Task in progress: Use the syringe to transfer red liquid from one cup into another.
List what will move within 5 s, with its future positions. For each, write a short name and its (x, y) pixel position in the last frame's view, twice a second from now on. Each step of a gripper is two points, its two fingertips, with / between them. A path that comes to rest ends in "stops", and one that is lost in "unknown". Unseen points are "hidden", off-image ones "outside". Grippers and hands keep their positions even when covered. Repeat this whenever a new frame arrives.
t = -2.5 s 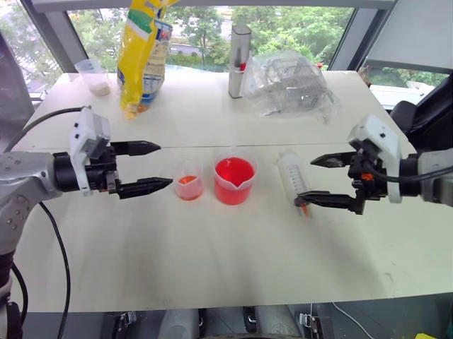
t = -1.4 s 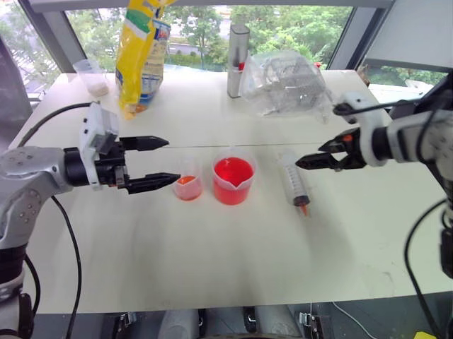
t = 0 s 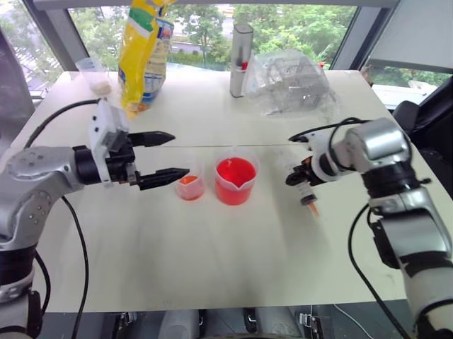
clear plastic syringe with orange tip: (299, 178) (276, 154) (245, 140) (228, 139) (224, 145) (224, 147) (227, 138) (225, 136) (223, 133) (222, 124) (221, 119)
left gripper: (176, 138)/(190, 170) (185, 114)/(198, 148) (200, 91)/(210, 128) (214, 89)/(223, 124) (217, 102)/(221, 117) (214, 112)/(216, 117) (219, 96)/(221, 101) (218, 93)/(220, 97) (216, 88)/(219, 96) (207, 76)/(218, 103) (157, 57)/(173, 88)
right gripper: (302, 176)/(286, 182) (279, 152)/(264, 160) (248, 138)/(233, 151) (229, 136)/(213, 150) (226, 142)/(212, 157) (226, 145)/(211, 160) (229, 136)/(213, 150) (227, 138)/(212, 152) (226, 137)/(212, 151) (226, 126)/(211, 142) (226, 122)/(210, 138)

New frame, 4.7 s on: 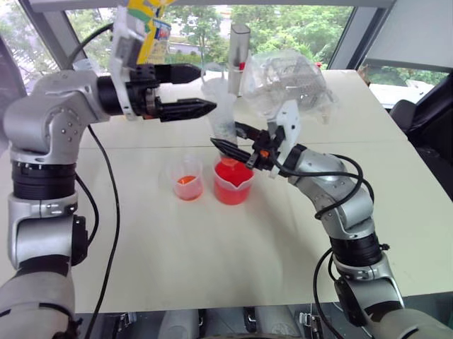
clear plastic syringe with orange tip: (222, 120) (205, 116) (164, 108) (168, 125) (169, 128) (169, 130) (168, 134) (167, 137) (164, 128) (168, 109) (211, 94)
left gripper: (204, 71)/(217, 105) (146, 54)/(163, 85) (120, 46)/(138, 77) (145, 59)/(161, 92) (160, 76)/(165, 86) (162, 83)/(165, 88) (163, 89)/(165, 95) (160, 93)/(164, 101) (150, 84)/(161, 103) (135, 81)/(153, 109) (138, 101)/(155, 127)
right gripper: (226, 122)/(210, 138) (210, 120)/(194, 136) (171, 114)/(154, 132) (174, 128)/(159, 145) (175, 130)/(161, 148) (175, 131)/(160, 149) (173, 133)/(158, 151) (171, 133)/(156, 151) (168, 125)/(153, 143) (172, 107)/(156, 124) (213, 94)/(197, 105)

